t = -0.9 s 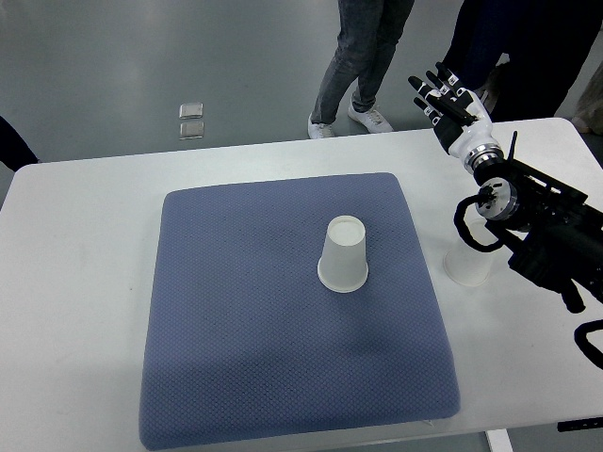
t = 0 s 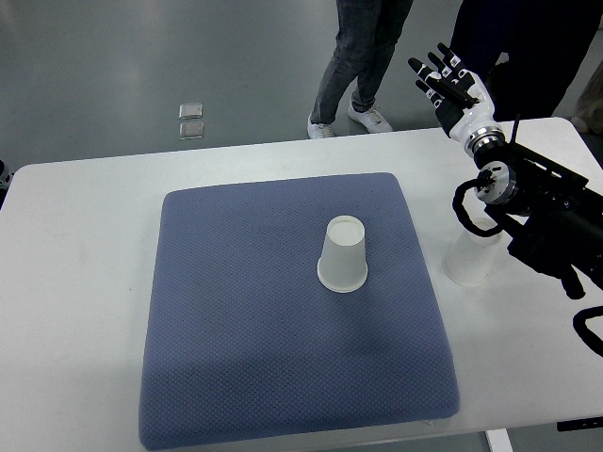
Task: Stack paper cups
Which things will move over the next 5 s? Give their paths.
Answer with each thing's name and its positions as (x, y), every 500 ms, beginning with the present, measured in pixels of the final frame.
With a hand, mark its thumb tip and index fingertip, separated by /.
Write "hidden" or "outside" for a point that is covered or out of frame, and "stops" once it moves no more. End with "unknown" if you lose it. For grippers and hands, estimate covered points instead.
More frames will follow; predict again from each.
white paper cup: (472, 253) (472, 253) (472, 253) (472, 253) (472, 253) (472, 253) (472, 253) (472, 253) (473, 254) (472, 253) (435, 224)
white and black robot hand: (410, 61)/(439, 44) (412, 39)/(443, 19) (426, 45)/(448, 7) (471, 122)/(459, 62) (520, 225)/(467, 172) (510, 250)/(453, 206) (495, 263)/(438, 225) (491, 270)/(436, 236) (490, 267)/(446, 242) (483, 260)/(452, 244) (448, 231)/(413, 217)

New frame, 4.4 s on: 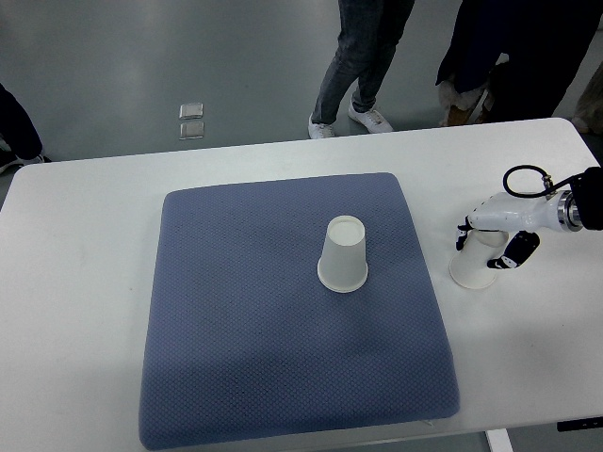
white paper cup: (478, 257) (441, 229) (404, 200) (365, 175) (342, 199) (343, 210) (343, 219) (343, 238) (343, 250) stops
white and black robot hand: (488, 265)/(458, 249) (453, 236)/(419, 222) (418, 207)/(380, 194) (381, 180)/(339, 171) (358, 205)/(317, 198) (358, 217)/(318, 209) (357, 225)/(318, 218) (365, 231)/(308, 214) (349, 197)/(280, 159) (318, 117)/(282, 74) (309, 31)/(330, 0)

